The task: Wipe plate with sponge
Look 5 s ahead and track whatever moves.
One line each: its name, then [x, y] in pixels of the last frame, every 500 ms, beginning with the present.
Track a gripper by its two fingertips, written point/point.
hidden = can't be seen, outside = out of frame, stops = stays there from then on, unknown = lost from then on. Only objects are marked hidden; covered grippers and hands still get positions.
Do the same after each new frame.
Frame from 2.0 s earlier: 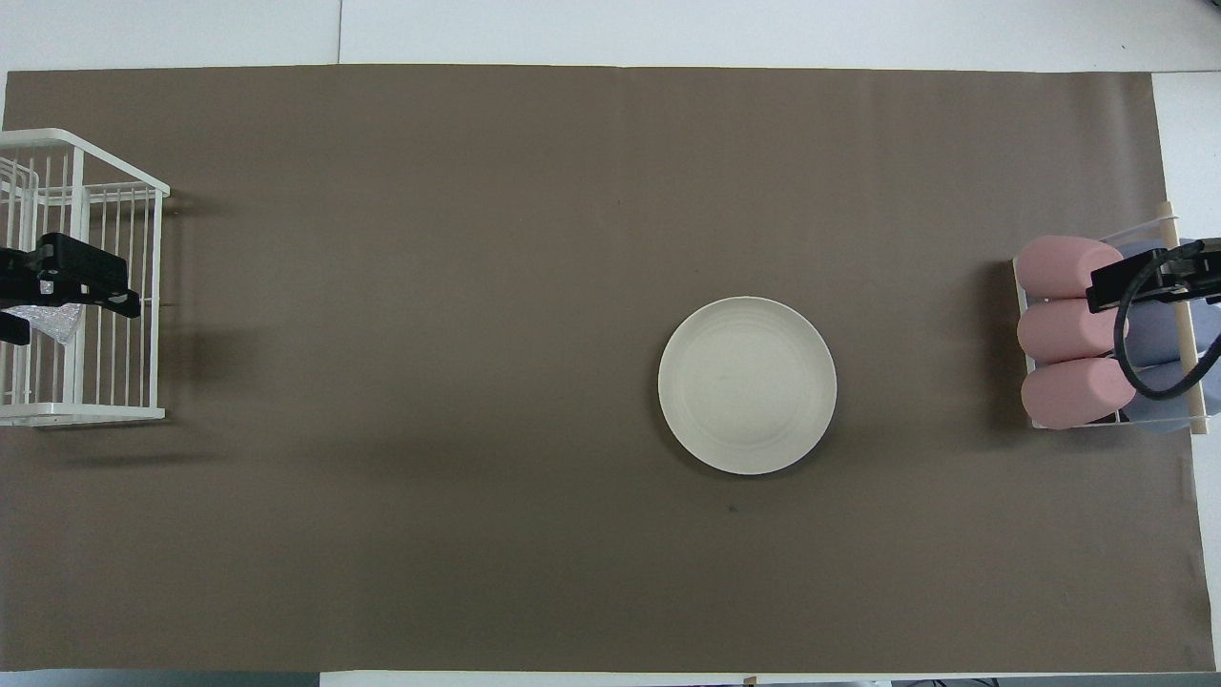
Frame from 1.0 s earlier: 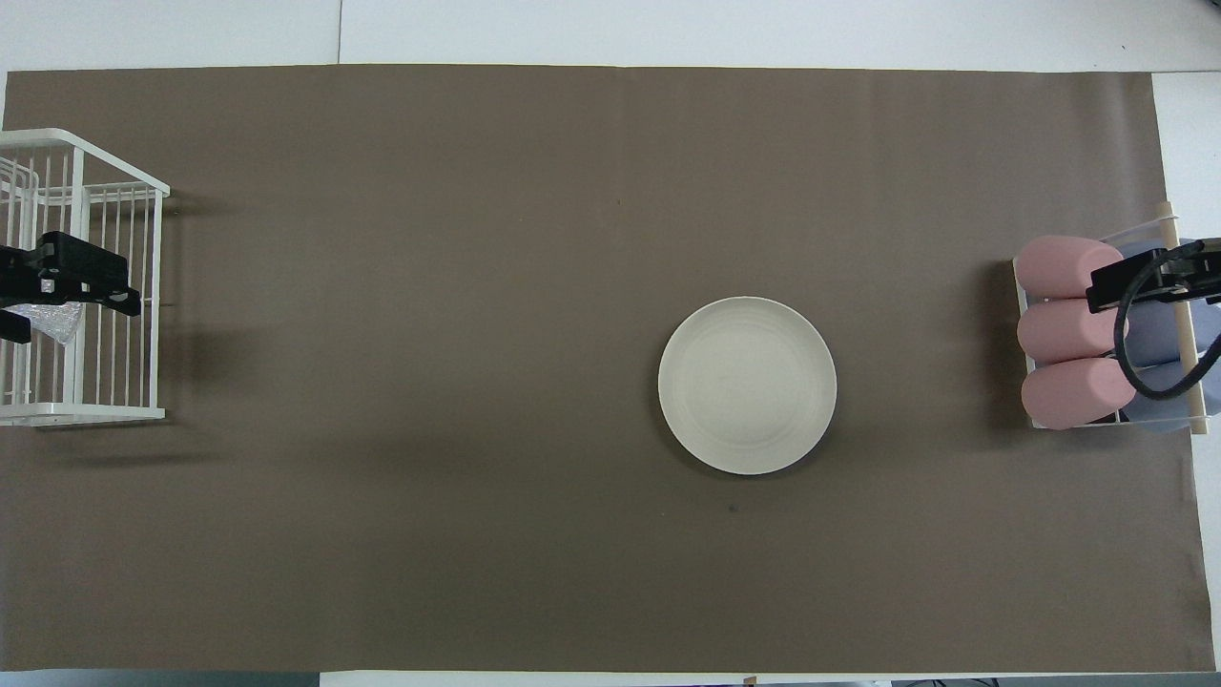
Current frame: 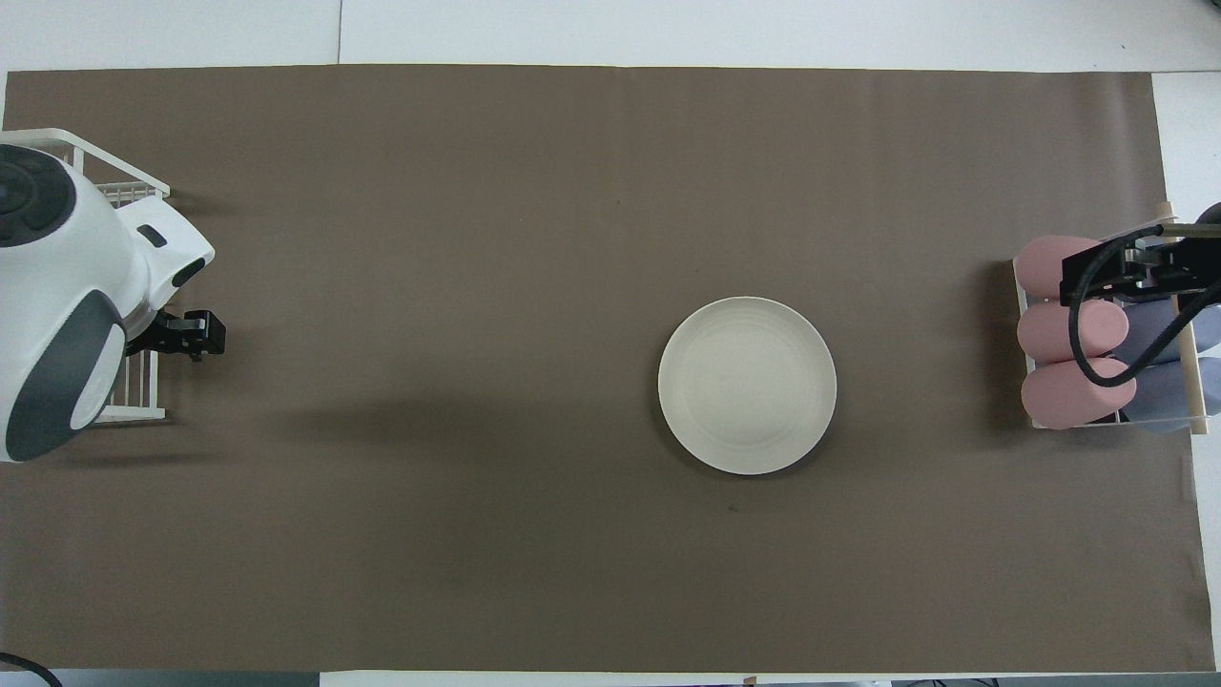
silver mesh sponge: hidden hidden hidden hidden hidden hidden [151, 326] [225, 336] [332, 380] [418, 444] [494, 472]
robot's left gripper: [190, 351]/[87, 350] [148, 322]/[46, 304] [122, 315]/[17, 306] [106, 314]/[15, 314] [63, 316]/[55, 316] [57, 311]/[52, 311] [115, 316]/[111, 318] [203, 324]/[201, 327] [295, 383]/[295, 385] [389, 465]/[390, 466] [505, 496]/[504, 495]
robot's right gripper: [1181, 297]/[1068, 292] [1141, 300]/[1029, 293] [1076, 328]/[971, 298] [947, 345]/[853, 291] [905, 360]/[817, 300] [910, 377]/[824, 316] [884, 396]/[809, 322] [872, 393]/[813, 306] [713, 438]/[666, 346] [672, 442]/[637, 341] [554, 491]/[541, 388]

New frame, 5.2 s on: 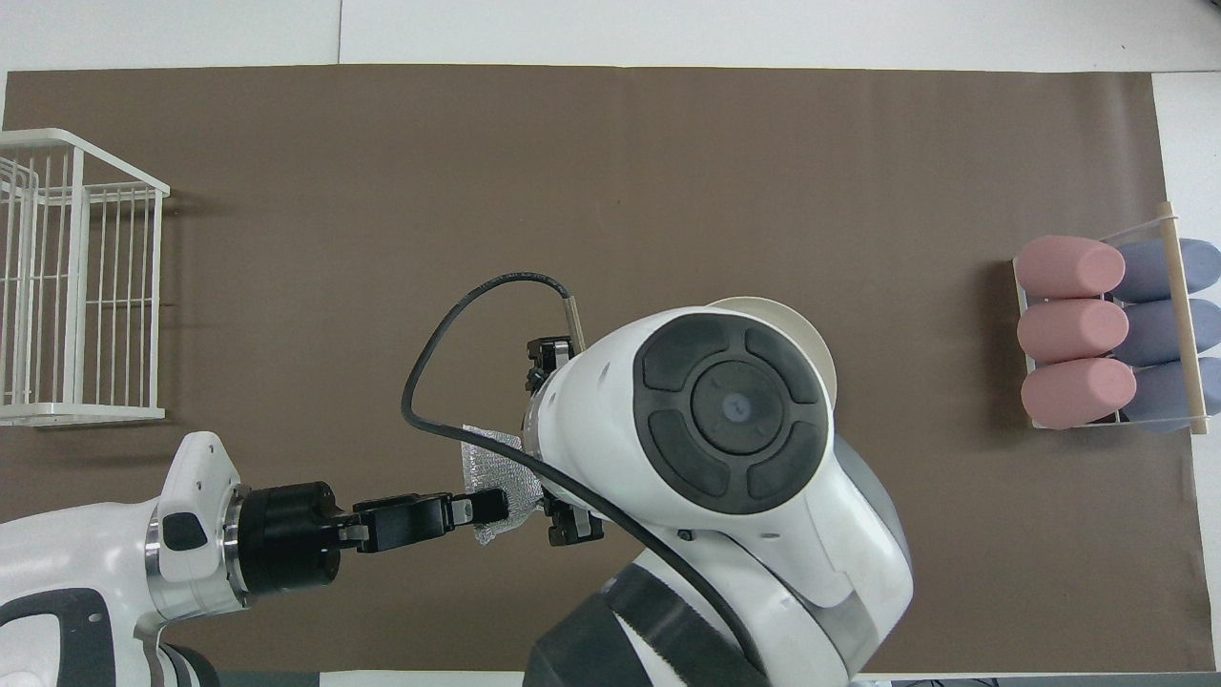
silver mesh sponge: [527, 485] [508, 479] [503, 477] [496, 473] [517, 466] [561, 451] [670, 401] [707, 418] [754, 396] [755, 398] [716, 419]
robot's left gripper: [499, 502]/[499, 501] [479, 499]/[479, 498] [478, 499]/[479, 498] [469, 493]/[470, 492] [471, 496]/[472, 494] [454, 505]/[461, 501] [448, 506]/[429, 507] [401, 484]/[353, 489] [315, 474]/[244, 472] [273, 460]/[201, 466] [274, 459]/[201, 465]
robot's right gripper: [553, 493]/[540, 391] [554, 496]/[542, 394] [540, 511]/[529, 409] [533, 482]/[528, 441] [533, 469]/[530, 457] [594, 428]/[590, 418] [694, 378]/[690, 370] [722, 401]/[718, 395] [786, 373]/[781, 367] [767, 380]/[763, 374] [723, 403]/[719, 397]

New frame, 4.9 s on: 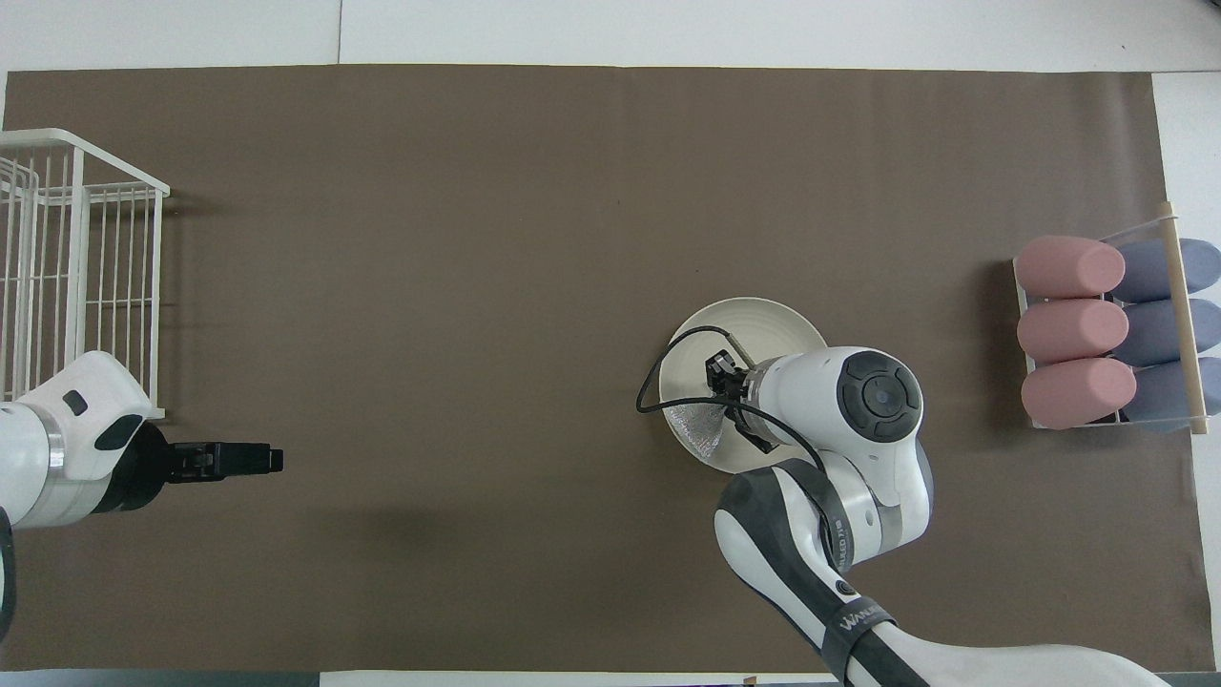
silver mesh sponge: [710, 422] [752, 401] [754, 398] [688, 434] [697, 430] [685, 456] [590, 457] [553, 437] stops
robot's left gripper: [274, 459]/[201, 465] [273, 458]/[201, 464] [273, 455]/[200, 461] [272, 451]/[199, 458] [274, 452]/[201, 458] [300, 433]/[246, 454] [330, 389]/[318, 429] [430, 397]/[421, 432] [517, 405]/[495, 434] [530, 406]/[511, 434] [537, 419]/[535, 423]
robot's right gripper: [722, 404]/[717, 398] [780, 375]/[776, 370] [773, 378]/[769, 372] [705, 412]/[701, 406] [717, 412]/[712, 405] [716, 444]/[712, 434] [607, 447]/[605, 437] [586, 431]/[584, 420] stops

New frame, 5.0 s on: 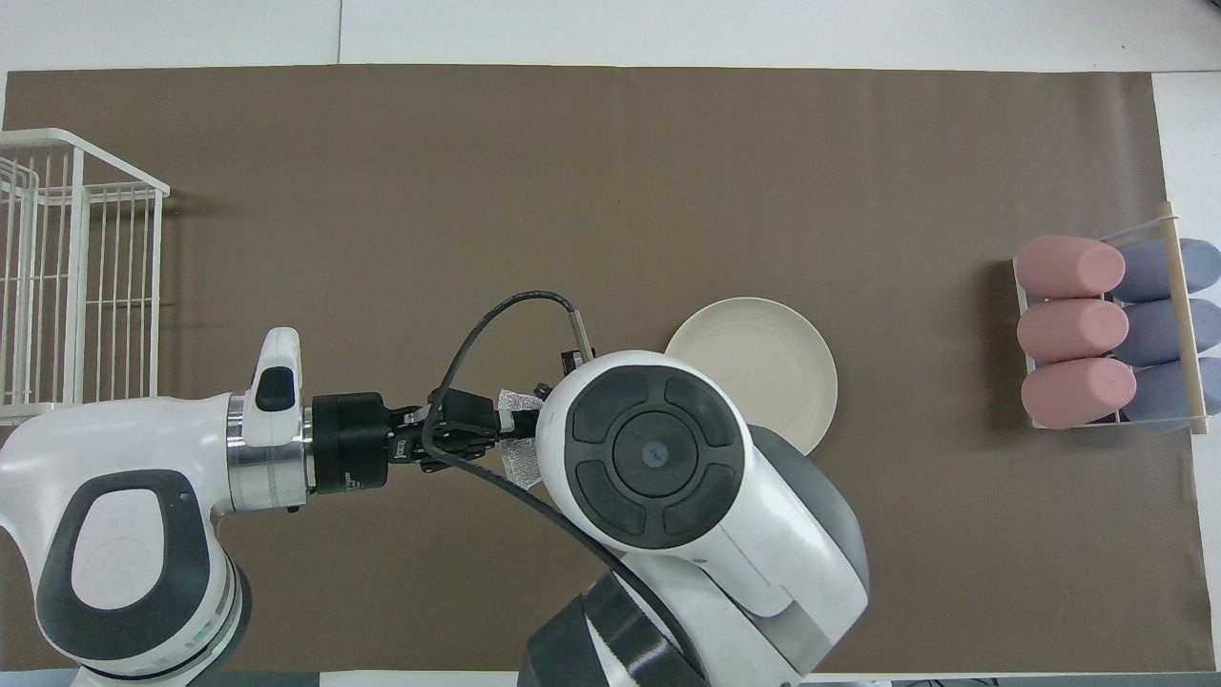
silver mesh sponge: [553, 437] [553, 437] [529, 431] [460, 421] [368, 422] [223, 425] [124, 422] hidden hidden hidden hidden
robot's left gripper: [537, 419]/[535, 423] [534, 417]/[533, 419] [517, 415]/[516, 417] [447, 404]/[446, 406] [355, 400]/[352, 403] [225, 409]/[221, 410] [58, 380]/[52, 380] outside [3, 308]/outside [20, 299]/[14, 299] [25, 296]/[19, 295]
robot's right gripper: [586, 432]/[585, 422] [598, 446]/[586, 398] [743, 421]/[682, 342] [976, 356]/[886, 311] [1028, 328]/[931, 319] [1081, 319]/[985, 317] [1098, 311]/[999, 320] [1138, 308]/[1038, 312] [1152, 297]/[1049, 300] stops

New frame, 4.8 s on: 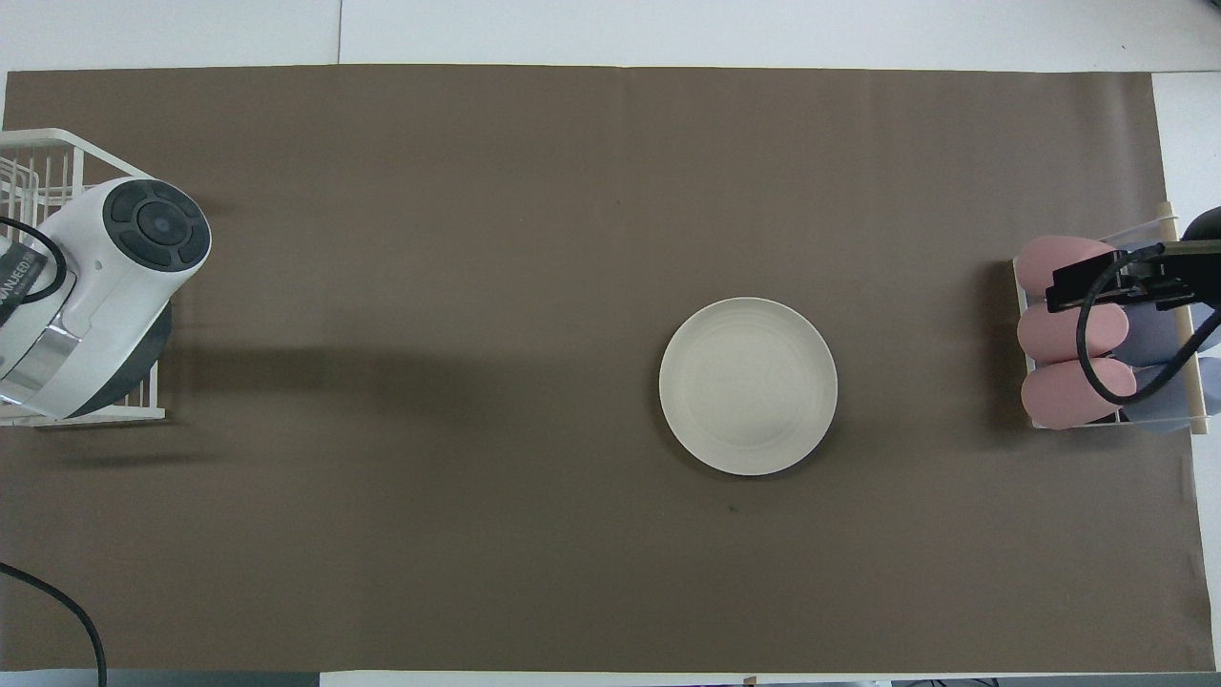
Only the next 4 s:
robot's left gripper: [24, 296]/[18, 296] [34, 296]/[15, 294] [80, 294]/outside [109, 293]/[1, 295] [116, 279]/[12, 306] [114, 320]/[10, 364] [117, 349]/[13, 377] [70, 328]/outside [105, 321]/outside

